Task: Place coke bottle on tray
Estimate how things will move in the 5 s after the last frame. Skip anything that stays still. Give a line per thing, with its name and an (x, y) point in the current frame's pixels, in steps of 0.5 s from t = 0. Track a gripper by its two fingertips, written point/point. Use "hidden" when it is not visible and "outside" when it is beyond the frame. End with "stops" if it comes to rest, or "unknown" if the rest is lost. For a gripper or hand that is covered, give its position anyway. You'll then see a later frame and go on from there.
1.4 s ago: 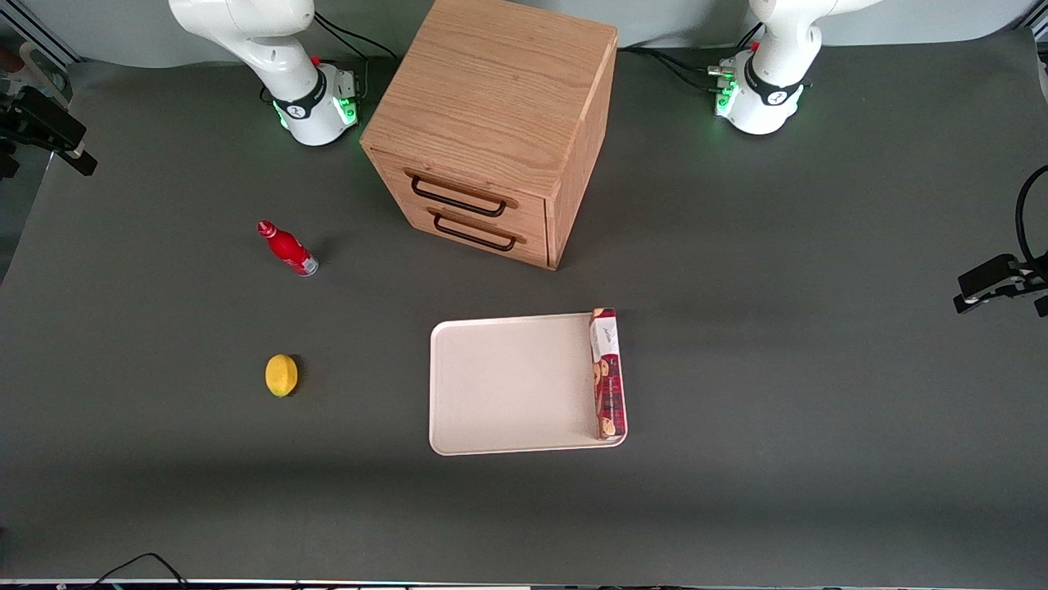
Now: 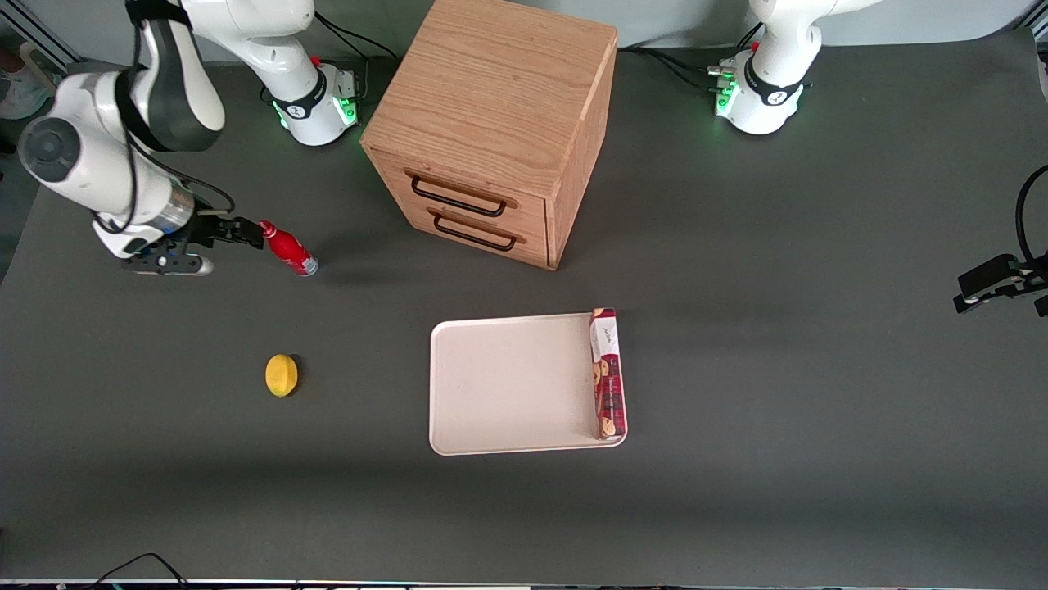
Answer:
red coke bottle: (288, 249) (288, 249) (288, 249) (279, 247) (286, 247) (304, 248) (328, 256) (391, 304) (454, 352) stops
left gripper: (265, 231)/(262, 246) (276, 227)/(271, 240) (287, 223)/(280, 234) (273, 216)/(267, 230) (276, 211)/(270, 227) (291, 207)/(285, 226) (316, 212)/(309, 233) (392, 274)/(385, 291) (468, 336)/(460, 349) (388, 239)/(380, 261) (133, 115)/(129, 131)

